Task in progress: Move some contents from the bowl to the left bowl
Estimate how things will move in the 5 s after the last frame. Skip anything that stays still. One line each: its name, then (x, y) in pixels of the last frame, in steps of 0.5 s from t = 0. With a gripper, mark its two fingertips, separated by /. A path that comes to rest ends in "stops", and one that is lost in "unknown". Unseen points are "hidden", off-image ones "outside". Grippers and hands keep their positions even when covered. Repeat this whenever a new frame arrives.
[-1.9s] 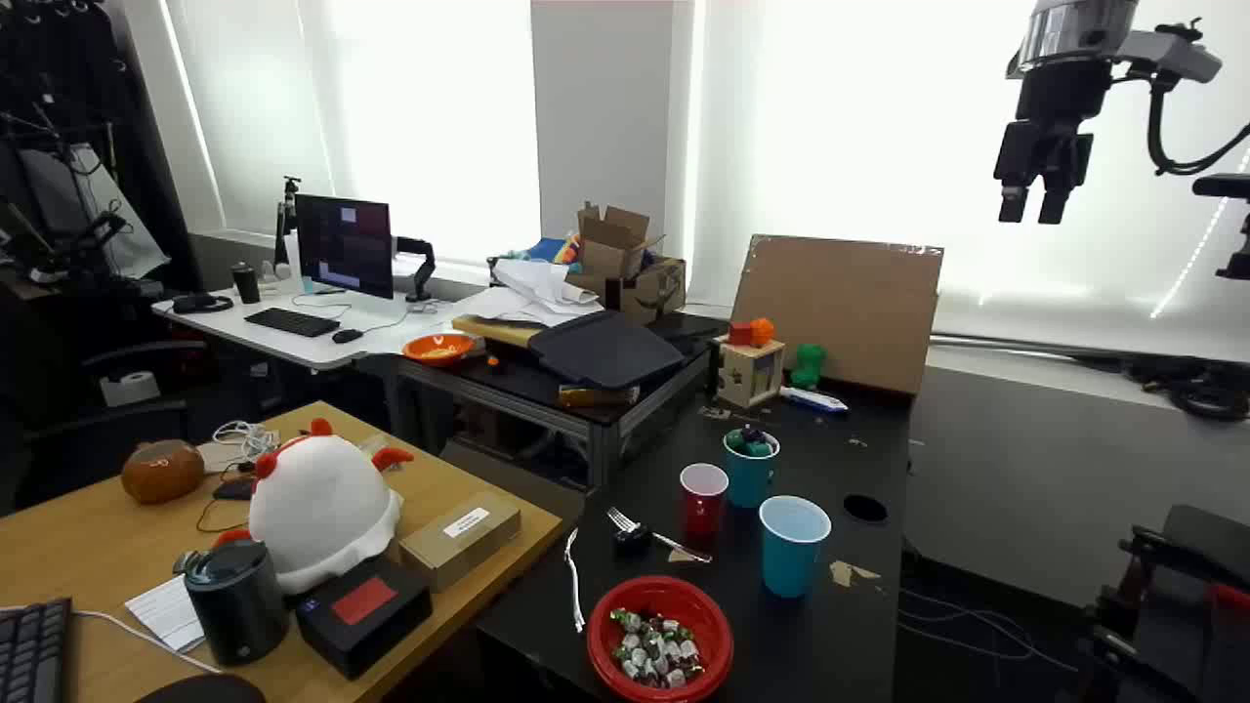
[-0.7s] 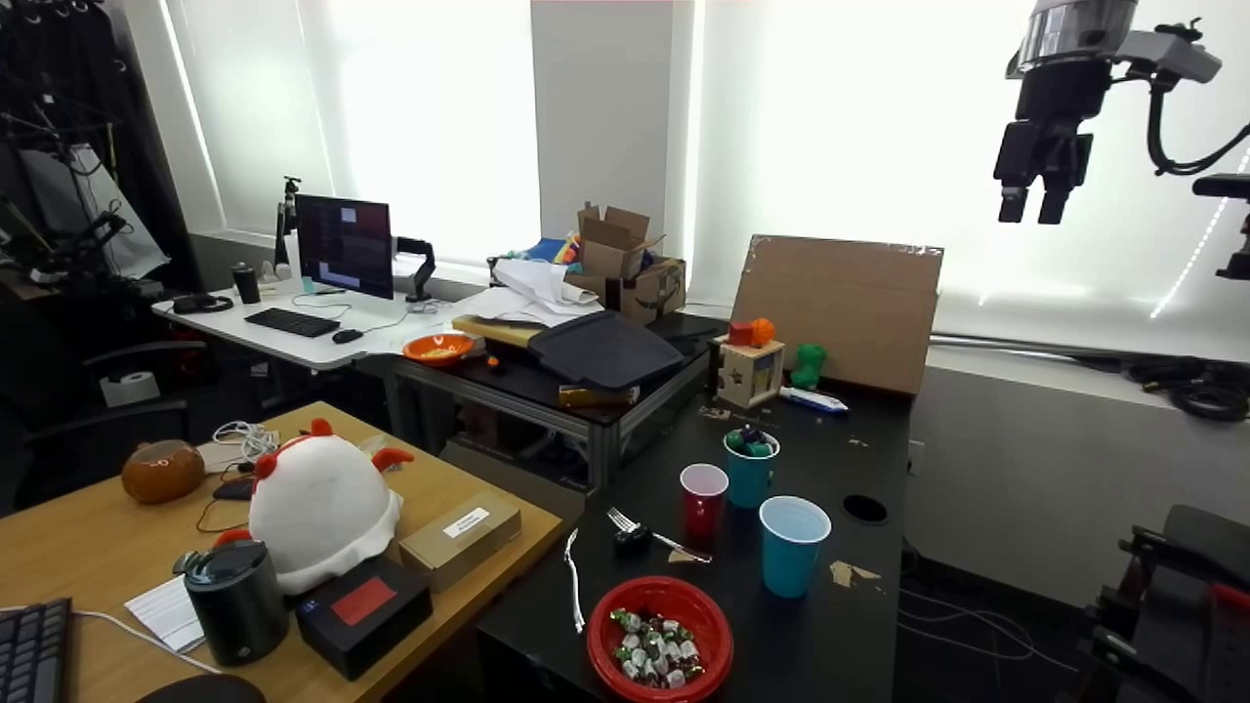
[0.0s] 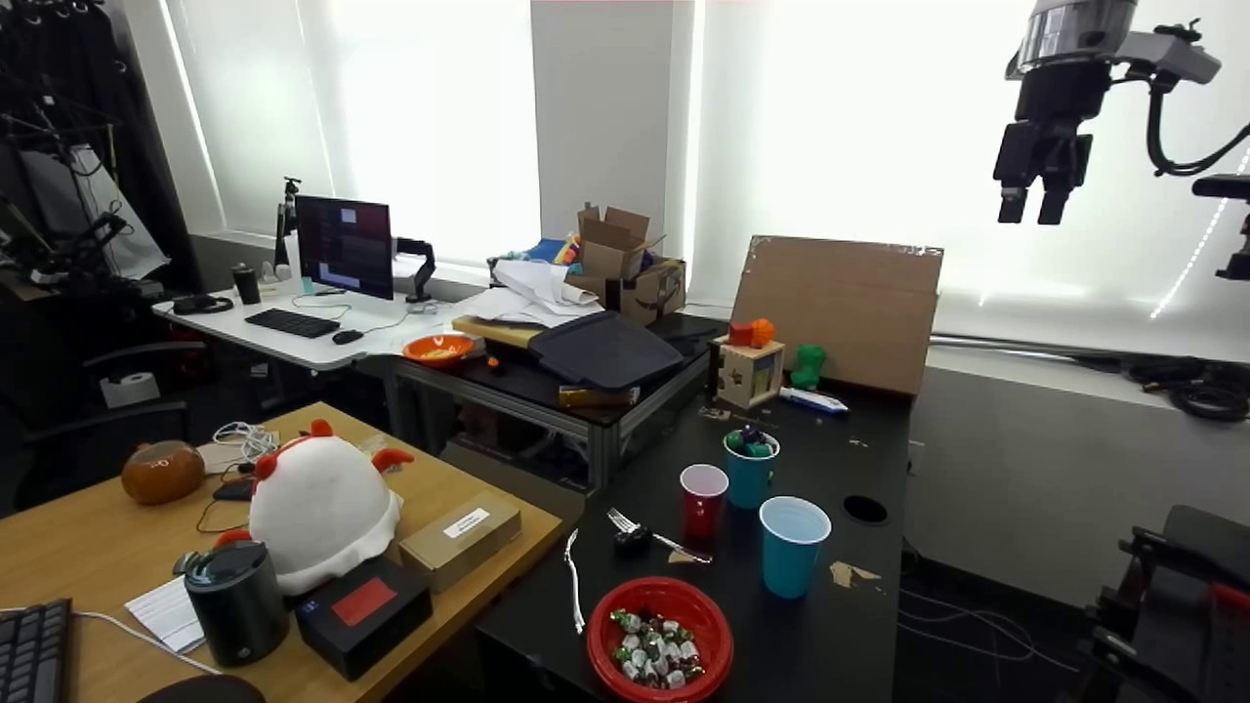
gripper: (1045, 224)/(1010, 223) (1044, 227)/(1009, 226) (993, 260)/(959, 264) (906, 321)/(868, 329) (850, 365)/(809, 377) (811, 419)/(773, 436) (788, 458)/(759, 481) (786, 460)/(758, 484) (786, 460)/(758, 484) (786, 461)/(759, 486) (767, 457)/(742, 483)

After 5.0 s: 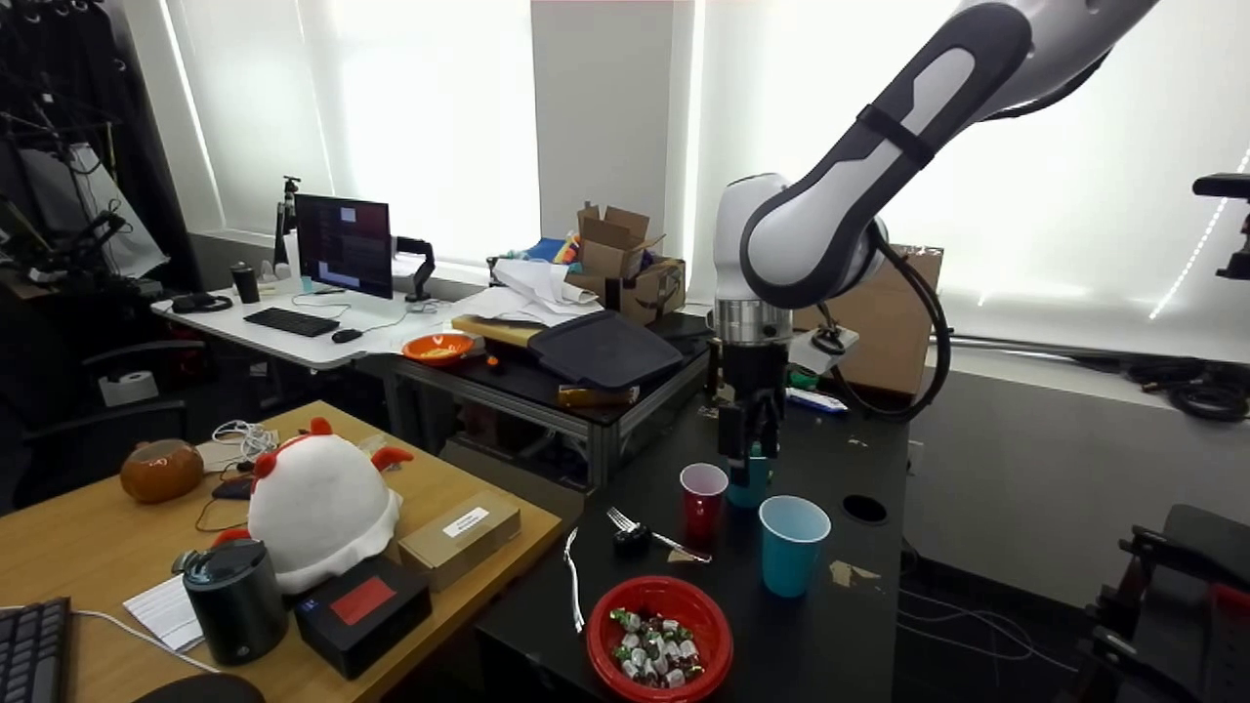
red plastic bowl: (660, 639) (660, 639) (660, 639) (659, 637) (656, 633) (649, 628) (639, 628) (625, 635) (621, 632) (644, 615) (662, 598)
foil-wrapped candies: (641, 635) (641, 635) (641, 635) (640, 633) (639, 629) (635, 624) (628, 626) (618, 630) (621, 622) (642, 611) (658, 598)
foil-wrapped candies: (656, 650) (656, 650) (656, 650) (656, 649) (654, 644) (647, 636) (636, 636) (620, 645) (615, 642) (635, 624) (651, 606)
gripper: (767, 457)/(742, 483) (669, 489)/(640, 519) (621, 539)/(589, 572) (633, 560)/(601, 591) (637, 588)/(606, 619) (652, 617)/(620, 648) (639, 621)/(613, 645) (624, 627)/(617, 633) (626, 621)/(621, 627) (648, 602)/(643, 608) (674, 580)/(670, 587)

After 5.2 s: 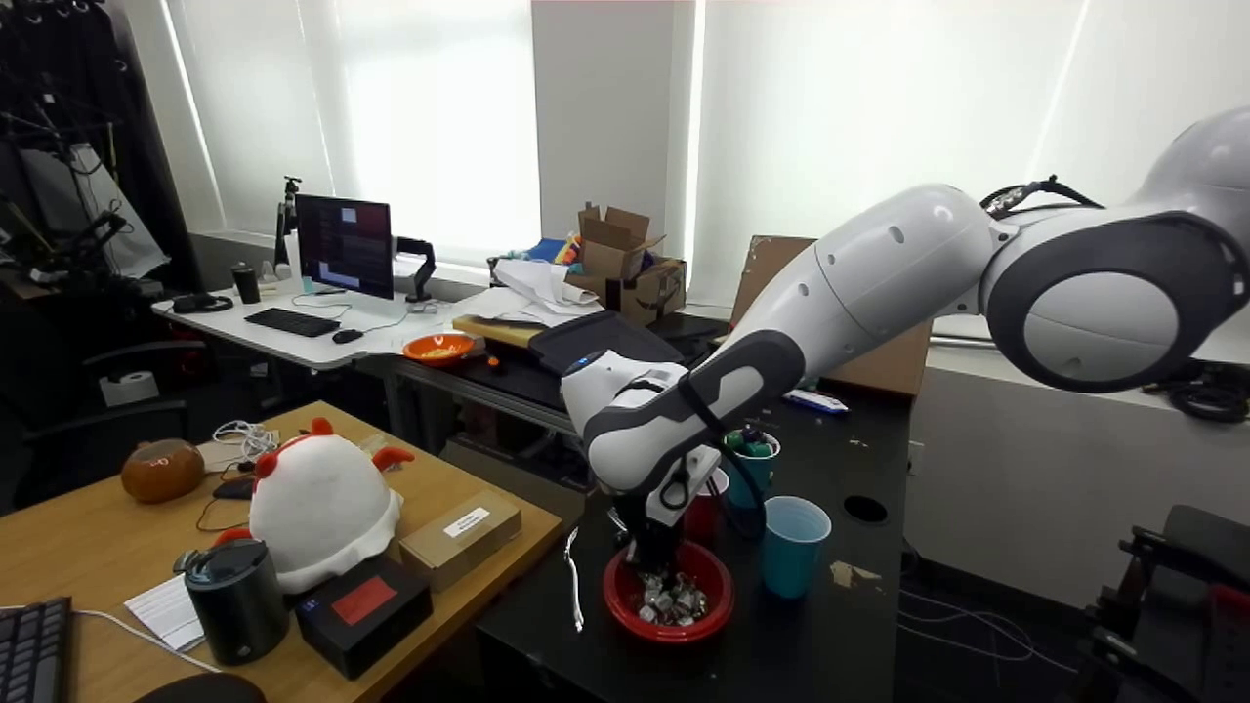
foil-wrapped candies: (662, 592) (666, 579) (687, 569) (711, 572) (742, 568) (782, 555) (787, 466) (788, 464) (788, 476) (790, 489) (803, 497)
gripper: (675, 576)/(671, 583) (662, 567)/(658, 574) (682, 562)/(678, 569) (709, 551)/(705, 557) (725, 589)/(719, 596) (775, 549)/(767, 554) (790, 451)/(782, 454) (759, 460)/(751, 463) (771, 470)/(763, 473) (791, 480)/(782, 483) (805, 486)/(796, 490)

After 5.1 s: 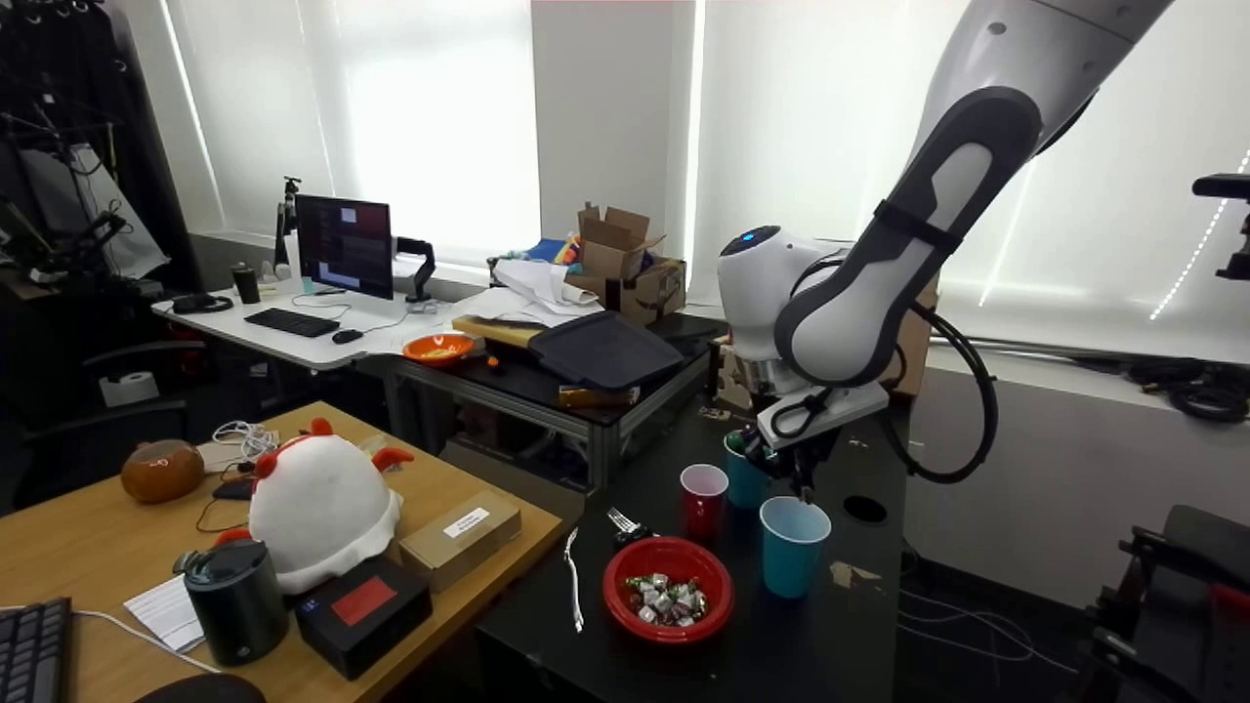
gripper: (805, 487)/(796, 490) (822, 480)/(784, 495) (809, 471)/(752, 495) (742, 458)/(694, 486) (688, 483)/(651, 516) (665, 505)/(640, 540) (658, 526)/(638, 560) (657, 548)/(638, 581) (656, 578)/(635, 611) (660, 578)/(639, 612) (666, 579)/(647, 614)

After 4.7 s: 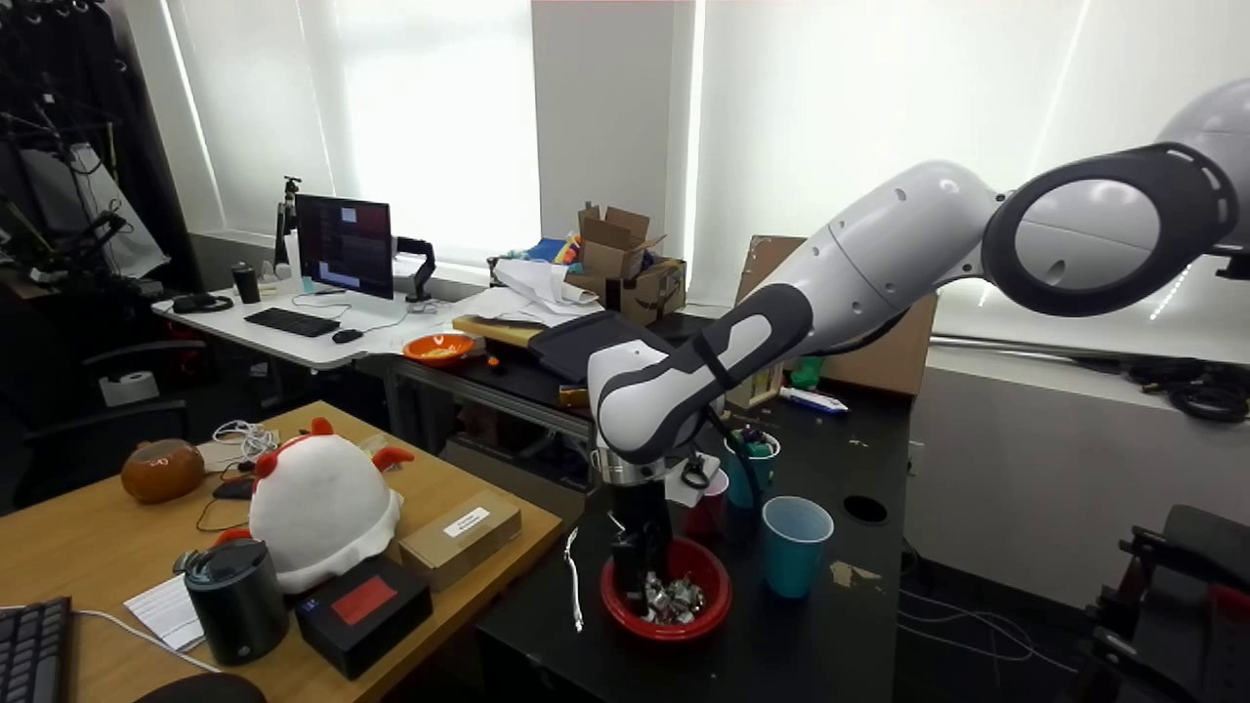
foil-wrapped candies: (656, 596) (658, 598) (657, 603) (655, 604) (653, 591) (652, 567) (651, 544) (665, 522) (682, 499) (698, 477) (708, 469)
gripper: (662, 577)/(642, 611) (666, 581)/(648, 616) (665, 599)/(655, 621) (658, 608)/(655, 613) (657, 603)/(655, 608) (642, 565)/(639, 570) (645, 535)/(643, 539) (667, 522)/(664, 525) (684, 502)/(680, 504) (696, 475)/(692, 477) (711, 468)/(707, 470)

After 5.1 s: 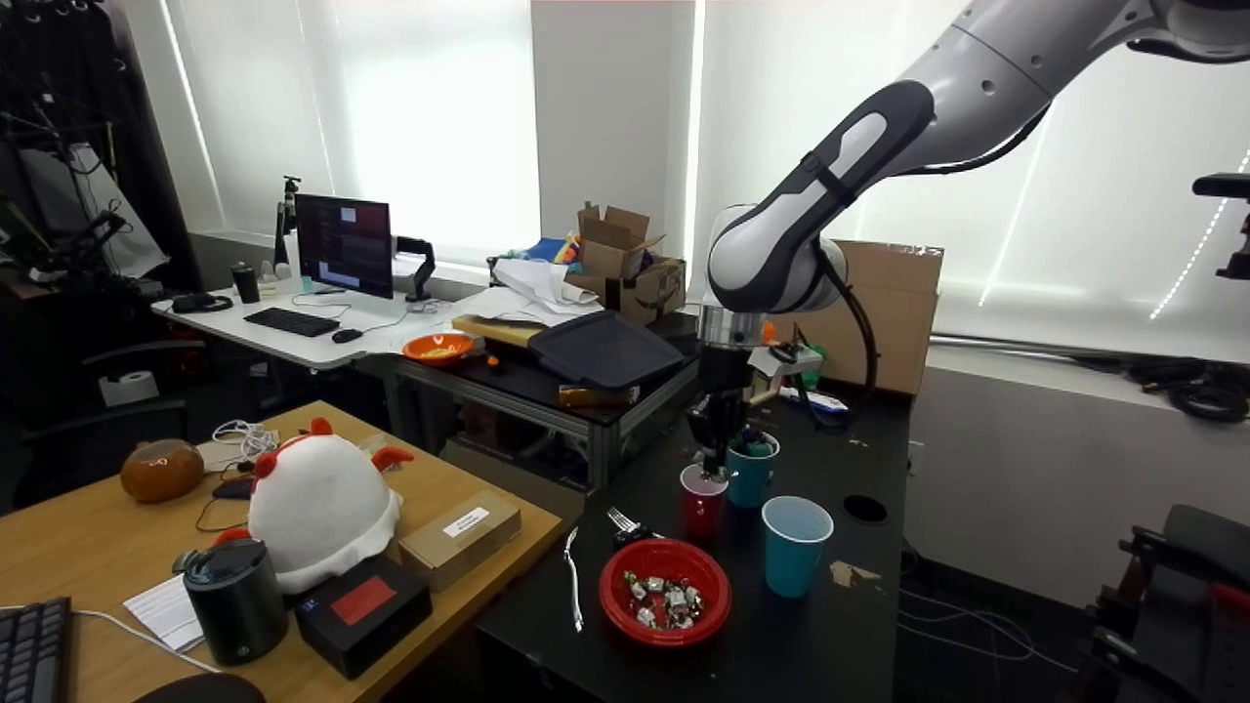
foil-wrapped candies: (711, 469) (729, 472) (738, 477) (745, 477) (750, 476) (757, 475) (771, 479) (786, 484) (800, 483) (811, 475) (823, 467)
gripper: (716, 469)/(712, 471) (736, 472)/(731, 474) (742, 475)/(737, 477) (746, 476)/(739, 477) (751, 473)/(743, 474) (755, 469)/(747, 470) (770, 478)/(762, 480) (787, 480)/(779, 482) (806, 482)/(797, 484) (821, 475)/(812, 478) (826, 463)/(818, 466)

